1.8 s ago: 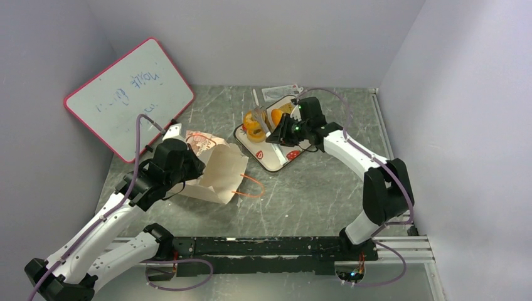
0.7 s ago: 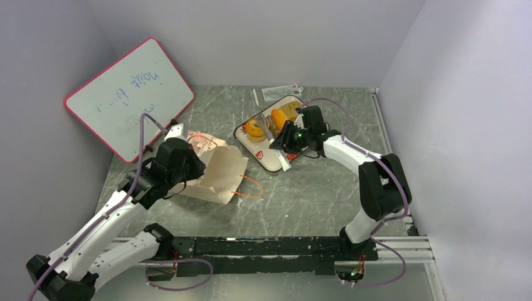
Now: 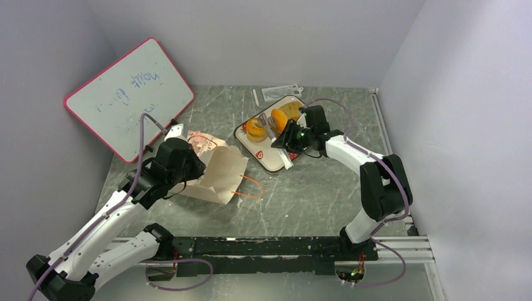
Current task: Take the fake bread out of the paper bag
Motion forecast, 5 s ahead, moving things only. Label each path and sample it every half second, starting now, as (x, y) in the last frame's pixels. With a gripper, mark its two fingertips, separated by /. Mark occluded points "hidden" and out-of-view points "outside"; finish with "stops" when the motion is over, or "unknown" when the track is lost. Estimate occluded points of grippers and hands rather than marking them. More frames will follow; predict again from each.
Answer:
paper bag with orange handles: (208, 168) (208, 168) (208, 168) (207, 169) (207, 170) (207, 170) (208, 169) (210, 172) (212, 178) (209, 180) (206, 182)
metal tongs with white handle: (275, 141) (277, 140) (280, 139) (284, 137) (287, 135) (290, 143) (279, 178) (263, 196) (243, 196) (236, 195) (228, 195)
robot's left gripper: (204, 165)/(205, 165) (205, 166)/(206, 165) (205, 166)/(206, 166) (205, 166)/(206, 166) (204, 165)/(205, 165) (202, 167)/(203, 167) (205, 167)/(206, 167) (212, 169)/(213, 169) (204, 181)/(205, 180) (201, 186)/(202, 186) (202, 186)/(203, 186)
robot's right gripper: (273, 145)/(279, 149) (273, 145)/(280, 148) (277, 143)/(283, 146) (277, 137)/(283, 140) (280, 133)/(287, 136) (281, 147)/(288, 148) (277, 192)/(283, 192) (263, 201)/(268, 201) (244, 200)/(249, 200) (230, 197)/(236, 197) (228, 199)/(234, 198)

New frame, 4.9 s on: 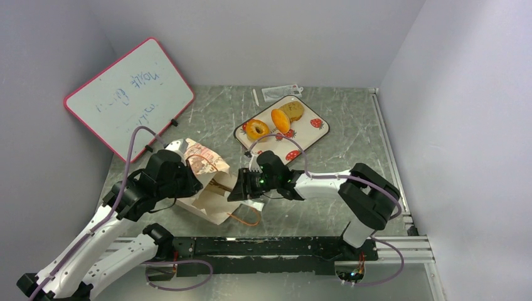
paper bag with orange handles: (206, 182) (202, 184) (198, 185) (196, 183) (197, 181) (197, 175) (197, 168) (197, 164) stops
metal tongs with white handle: (229, 195) (226, 197) (223, 199) (236, 195) (252, 190) (257, 176) (261, 163) (270, 149) (286, 133) (300, 113) (300, 120)
brown fake bread slice: hidden hidden hidden hidden (209, 175) (216, 160) (224, 144) (235, 126) (255, 103) (284, 81) (289, 91)
robot's left gripper: (202, 186)/(203, 186) (203, 185)/(203, 185) (201, 186)/(202, 186) (198, 184)/(199, 183) (196, 180)/(197, 180) (200, 170)/(201, 170) (201, 158)/(202, 158) stops
robot's right gripper: (228, 199)/(235, 198) (223, 201)/(229, 200) (222, 203)/(223, 203) (237, 197)/(239, 196) (253, 195)/(256, 195) (257, 184)/(260, 184) (260, 169)/(263, 169) (265, 155)/(268, 156) (281, 137)/(285, 138) (297, 115)/(301, 117) (301, 118)/(304, 121)

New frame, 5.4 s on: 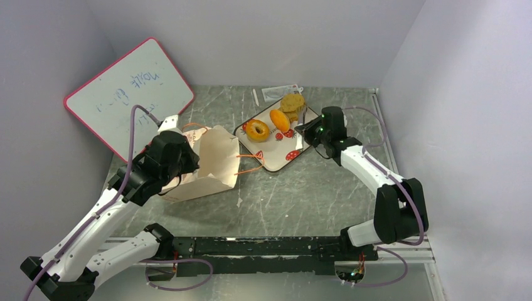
paper bag with orange handles: (199, 164) (199, 164) (199, 164) (200, 164) (202, 166) (204, 168) (205, 170) (206, 175) (206, 185) (207, 193) (204, 191)
metal tongs with white handle: (300, 128) (298, 132) (298, 135) (298, 135) (303, 136) (302, 144) (289, 169) (276, 190) (261, 202) (248, 211) (239, 207)
robot's left gripper: (198, 157)/(199, 157) (198, 157)/(199, 157) (198, 157)/(199, 157) (199, 157)/(200, 157) (201, 160)/(202, 160) (205, 163)/(205, 163) (209, 166)/(210, 166) (215, 168)/(215, 168) (217, 187)/(218, 187) (212, 204)/(213, 204) (209, 195)/(210, 195)
robot's right gripper: (297, 129)/(299, 131) (295, 137)/(296, 139) (295, 136)/(296, 139) (293, 133)/(296, 141) (298, 130)/(301, 138) (301, 143)/(307, 149) (292, 175)/(299, 176) (270, 200)/(276, 198) (252, 207)/(258, 204) (246, 216)/(252, 213) (237, 213)/(243, 210)

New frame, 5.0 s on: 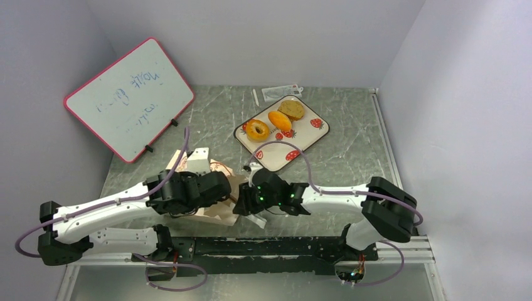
paper bag with orange handles: (204, 190) (202, 191) (201, 191) (200, 192) (196, 194) (193, 195) (193, 194) (193, 193) (196, 188) (203, 178) (200, 175)
metal tongs with white handle: (239, 206) (234, 206) (229, 206) (223, 200) (218, 200) (216, 200) (227, 197) (241, 190) (252, 184) (256, 183) (254, 189)
robot's left gripper: (210, 194)/(211, 194) (212, 195)/(213, 195) (214, 195)/(215, 195) (215, 195)/(216, 195) (215, 196)/(216, 196) (212, 196)/(213, 196) (207, 190)/(208, 190) (206, 190)/(207, 190) (212, 188)/(213, 188) (223, 184)/(224, 185) (222, 187)/(223, 187)
robot's right gripper: (234, 211)/(240, 208) (226, 203)/(232, 202) (226, 206)/(233, 207) (220, 201)/(227, 203) (213, 200)/(220, 203) (210, 202)/(211, 203) (234, 196)/(236, 197) (253, 187)/(255, 188) (248, 187)/(250, 188) (262, 187)/(265, 187) (254, 197)/(257, 197)

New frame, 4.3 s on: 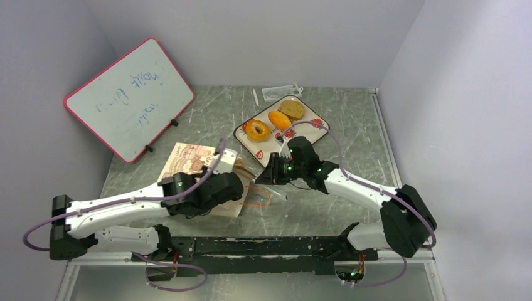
metal tongs with white handle: (257, 181) (255, 187) (253, 193) (257, 194) (258, 195) (258, 195) (258, 195) (257, 195) (255, 195) (252, 196) (248, 198)
robot's right gripper: (257, 181)/(260, 182) (256, 197)/(259, 196) (248, 194)/(253, 193) (247, 189)/(263, 185) (251, 178)/(265, 172) (255, 170)/(277, 164) (257, 189)/(278, 179) (248, 199)/(266, 186) (248, 203)/(264, 190) (248, 205)/(258, 196) (249, 205)/(255, 200)

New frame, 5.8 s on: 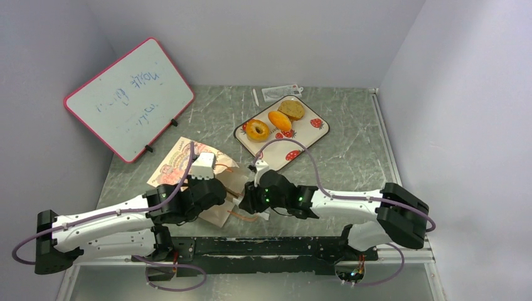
paper bag with orange handles: (195, 180) (195, 180) (195, 180) (196, 180) (196, 181) (196, 182) (194, 180) (192, 174) (191, 173) (184, 176) (179, 179)
metal tongs with white handle: (239, 200) (240, 195) (237, 193) (232, 192) (230, 190) (228, 189) (236, 187) (250, 187) (261, 188) (274, 172) (283, 158)
long orange and white fake bread: hidden hidden hidden hidden hidden hidden hidden (212, 175) (222, 171) (244, 150) (261, 134)
robot's left gripper: (212, 186)/(213, 187) (212, 187)/(213, 187) (212, 187)/(213, 187) (214, 187)/(214, 187) (215, 188)/(216, 188) (214, 187)/(215, 187) (207, 186)/(208, 186) (200, 180)/(201, 180) (199, 180)/(200, 180) (190, 180)/(191, 179) (180, 173)/(181, 173)
robot's right gripper: (240, 205)/(246, 201) (242, 194)/(247, 195) (237, 194)/(242, 197) (234, 192)/(238, 195) (228, 187)/(233, 191) (226, 187)/(228, 189) (239, 188)/(241, 190) (252, 190)/(255, 192) (264, 191)/(267, 193) (276, 177)/(280, 179) (289, 157)/(294, 160)

